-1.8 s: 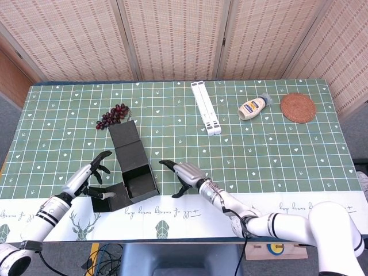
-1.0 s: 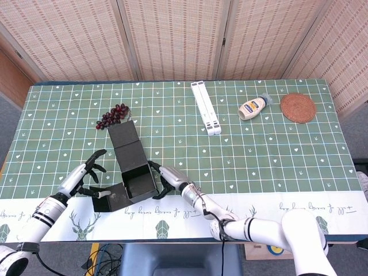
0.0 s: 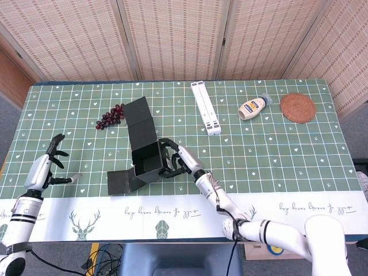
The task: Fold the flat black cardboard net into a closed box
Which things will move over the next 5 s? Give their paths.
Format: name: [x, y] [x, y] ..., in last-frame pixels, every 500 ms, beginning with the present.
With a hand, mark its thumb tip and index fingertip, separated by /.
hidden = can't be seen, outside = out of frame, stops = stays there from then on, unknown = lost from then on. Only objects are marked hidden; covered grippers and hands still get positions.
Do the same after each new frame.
black cardboard box: [141, 151] [144, 136] [139, 131] [128, 137] [123, 141] [126, 146] [128, 152] [132, 157] [137, 158] stops
left hand: [81, 175]/[64, 136] [77, 173]/[57, 137] [86, 174]/[68, 136] [95, 170]/[83, 128] [97, 171]/[85, 127] [106, 173]/[93, 132] [114, 177]/[105, 137] [122, 181]/[120, 146] [126, 180]/[127, 152] [127, 183]/[133, 158] [125, 188]/[132, 162]
right hand: [159, 175]/[159, 140] [164, 163]/[166, 126] [158, 160]/[162, 123] [146, 167]/[151, 131] [141, 175]/[144, 139] [142, 179]/[143, 146] [143, 184]/[142, 152] [145, 189]/[145, 157] [149, 192]/[152, 160] stops

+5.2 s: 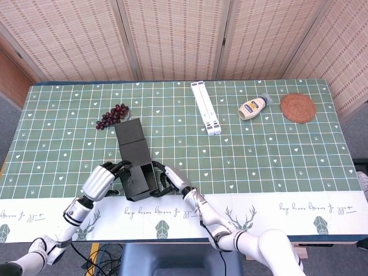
left hand: [124, 190]/[131, 163] [121, 190]/[127, 163] [125, 193]/[132, 170] [127, 194]/[133, 172] [130, 195]/[135, 174] [133, 196]/[139, 176] [135, 196]/[141, 177] [134, 196]/[140, 176] [133, 195]/[137, 172] [122, 189]/[128, 163] [118, 186]/[119, 158]

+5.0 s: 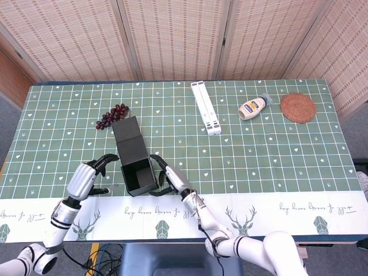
black cardboard box: [135, 156] [134, 156] [133, 156] [135, 158] [136, 157] [137, 156] [138, 158] [146, 173] [148, 185] [141, 182] [137, 180]
left hand: [118, 186]/[119, 158] [113, 187]/[109, 154] [108, 191]/[99, 156] [114, 196]/[106, 158] [126, 196]/[121, 159] [132, 194]/[122, 161] [132, 199]/[123, 166] [138, 208]/[131, 173] [140, 207]/[136, 172] [133, 195]/[131, 162] [126, 194]/[122, 156]
right hand: [149, 193]/[150, 156] [156, 201]/[155, 163] [155, 213]/[152, 175] [159, 206]/[156, 163] [175, 182]/[174, 134] [181, 181]/[181, 137] [174, 177]/[176, 138] [160, 168]/[156, 132] [153, 170]/[140, 134] [140, 188]/[129, 147] [137, 190]/[123, 152]

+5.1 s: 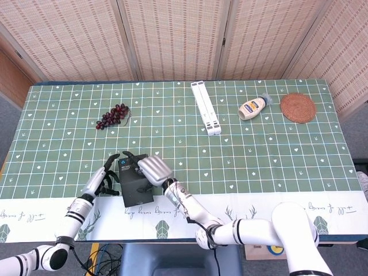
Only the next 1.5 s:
black cardboard box: [136, 180] [136, 178] [135, 172] [136, 175]
left hand: [125, 194]/[120, 155] [107, 192]/[101, 153] [96, 190]/[89, 151] [92, 189]/[84, 149]
right hand: [137, 190]/[122, 152] [142, 190]/[125, 159] [142, 184]/[129, 166] [145, 185]/[132, 168]

